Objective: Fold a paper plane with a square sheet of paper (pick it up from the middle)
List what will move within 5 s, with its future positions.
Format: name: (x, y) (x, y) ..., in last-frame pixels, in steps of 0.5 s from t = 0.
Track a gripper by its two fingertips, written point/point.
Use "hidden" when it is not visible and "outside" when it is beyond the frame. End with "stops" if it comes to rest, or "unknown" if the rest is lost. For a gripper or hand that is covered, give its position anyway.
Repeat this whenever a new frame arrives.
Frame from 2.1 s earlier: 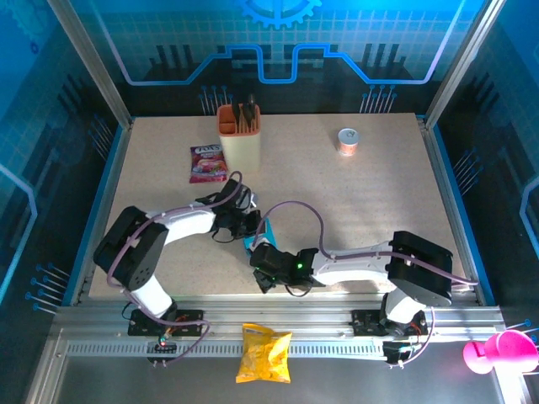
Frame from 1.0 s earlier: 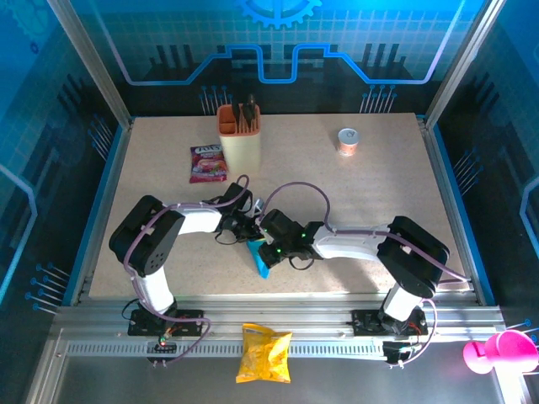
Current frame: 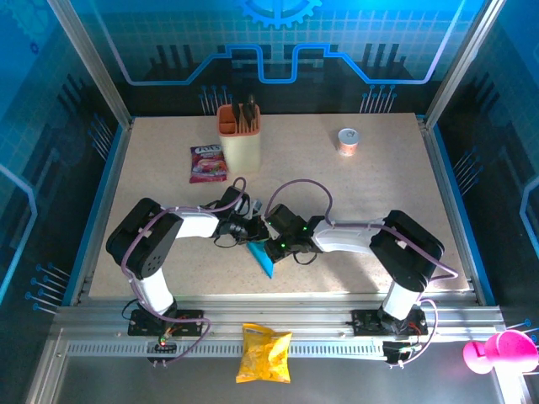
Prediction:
robot's left gripper: (268, 237)/(269, 237) (268, 237)/(269, 237) (261, 232)/(263, 232) (253, 238)/(253, 238) (258, 241)/(258, 241) (257, 246)/(257, 246) (258, 245)/(258, 245) (258, 245)/(258, 245) (258, 245)/(258, 245) (255, 246)/(255, 246) (251, 242)/(252, 242)
robot's right gripper: (269, 251)/(270, 251) (270, 251)/(270, 251) (271, 253)/(271, 253) (269, 252)/(269, 252) (268, 252)/(269, 251) (268, 251)/(268, 251) (268, 250)/(276, 246) (260, 260)/(261, 259) stops

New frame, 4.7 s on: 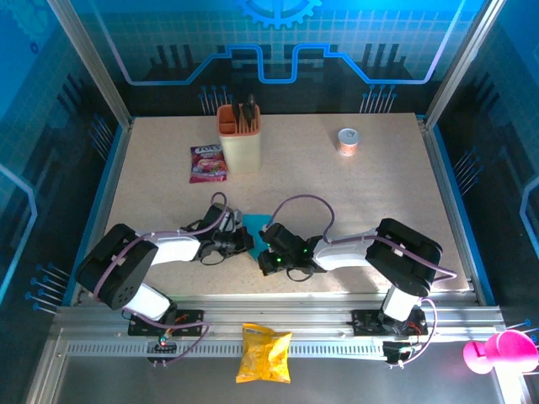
robot's left gripper: (253, 245)/(253, 245) (248, 240)/(248, 240) (235, 232)/(235, 232) (247, 234)/(247, 234) (253, 243)/(253, 243) (255, 244)/(255, 243) (256, 243)/(256, 243) (257, 241)/(257, 241) (261, 244)/(261, 244) (259, 234)/(260, 234) (234, 229)/(235, 229)
robot's right gripper: (262, 262)/(263, 262) (259, 260)/(259, 260) (259, 260)/(259, 260) (259, 260)/(259, 260) (260, 261)/(260, 261) (262, 265)/(263, 265) (265, 269)/(266, 269) (277, 277)/(277, 277) (297, 267)/(297, 267) (294, 253)/(295, 253) (272, 267)/(272, 267)

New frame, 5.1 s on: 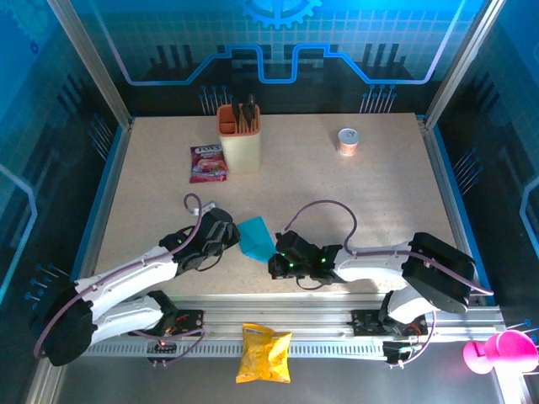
robot's left gripper: (234, 231)/(234, 230) (242, 243)/(243, 243) (257, 246)/(258, 246) (265, 246)/(266, 246) (258, 250)/(258, 250) (235, 246)/(236, 246) (258, 234)/(258, 234) (261, 247)/(261, 247) stops
robot's right gripper: (271, 266)/(271, 266) (278, 258)/(278, 258) (277, 256)/(277, 256) (277, 256)/(277, 256) (278, 255)/(279, 255) (279, 252)/(280, 252) (282, 248)/(283, 248) (282, 247)/(282, 247) (273, 238)/(274, 238) (268, 244)/(268, 244) (270, 245)/(271, 245)

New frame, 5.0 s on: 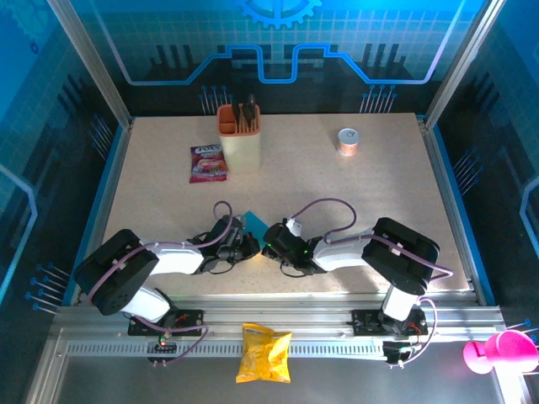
robot's left gripper: (258, 247)/(258, 247) (258, 247)/(259, 247) (259, 247)/(259, 247) (259, 247)/(259, 247) (258, 247)/(258, 247) (258, 247)/(258, 247) (252, 247)/(252, 247) (259, 238)/(259, 238) (268, 243)/(269, 243) (265, 244)/(266, 244) (251, 241)/(252, 241)
robot's right gripper: (271, 245)/(271, 245) (287, 247)/(288, 247) (312, 244)/(312, 245) (320, 228)/(321, 228) (290, 231)/(290, 231) (273, 236)/(273, 236) (278, 243)/(278, 243) stops

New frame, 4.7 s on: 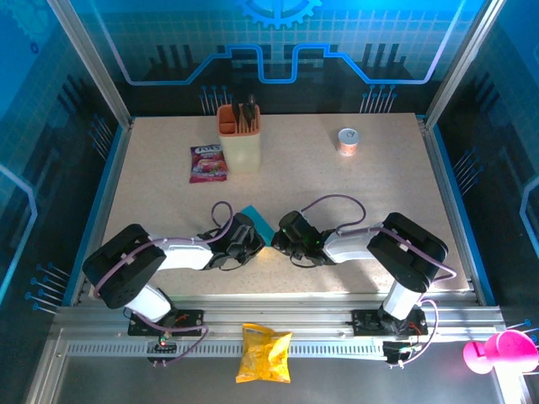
robot's left gripper: (262, 244)/(262, 244) (247, 240)/(247, 240) (230, 237)/(230, 236) (251, 236)/(251, 236) (257, 238)/(257, 238) (254, 239)/(254, 239) (256, 238)/(256, 238) (257, 238)/(257, 238) (254, 238)/(255, 238) (247, 240)/(253, 237) (241, 246)/(252, 239)
robot's right gripper: (276, 242)/(277, 242) (275, 242)/(275, 243) (276, 243)/(276, 243) (279, 243)/(280, 243) (282, 244)/(282, 244) (266, 237)/(266, 237) (270, 244)/(271, 244) (291, 248)/(291, 248) (313, 252)/(313, 252) (277, 235)/(277, 235) (273, 241)/(274, 241)

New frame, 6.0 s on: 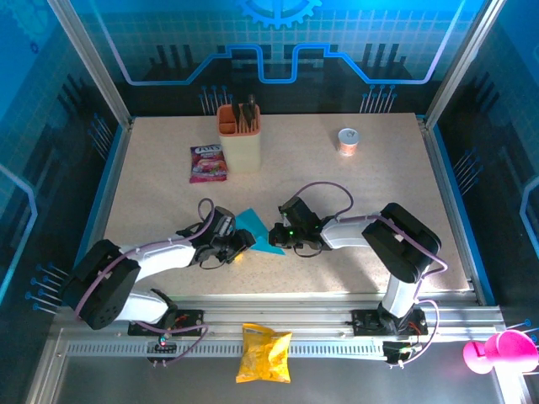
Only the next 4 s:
robot's left gripper: (242, 251)/(253, 243) (244, 248)/(253, 241) (245, 244)/(254, 237) (240, 246)/(248, 239) (239, 245)/(245, 241) (241, 245)/(241, 245) stops
robot's right gripper: (271, 241)/(271, 241) (270, 241)/(270, 241) (269, 240)/(269, 240) (269, 240)/(269, 240) (269, 240)/(270, 240) (269, 240)/(270, 240) (271, 241)/(271, 241) (261, 248)/(268, 245) (251, 253)/(262, 246)

